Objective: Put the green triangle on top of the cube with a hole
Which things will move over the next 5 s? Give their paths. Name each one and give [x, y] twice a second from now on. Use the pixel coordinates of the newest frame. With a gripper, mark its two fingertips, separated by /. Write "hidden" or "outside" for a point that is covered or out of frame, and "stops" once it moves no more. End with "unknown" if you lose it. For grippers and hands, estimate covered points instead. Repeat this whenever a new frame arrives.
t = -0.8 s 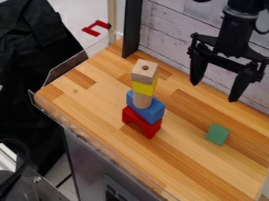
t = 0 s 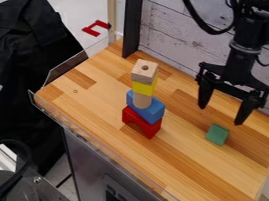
green triangular block: [217, 134] [217, 134] [217, 134] [219, 135] [207, 110] [192, 78] [177, 46] [163, 41] [152, 52] [146, 57] [145, 62]
black robot gripper: [202, 109]/[237, 125] [200, 123]/[234, 139] [202, 132]/[232, 145] [206, 137]/[230, 147] [193, 113]/[218, 121] [177, 81]/[204, 90] [160, 50]/[190, 58] [147, 45]/[176, 53] [138, 55]/[165, 62] [132, 60]/[159, 66] [127, 60]/[160, 67]

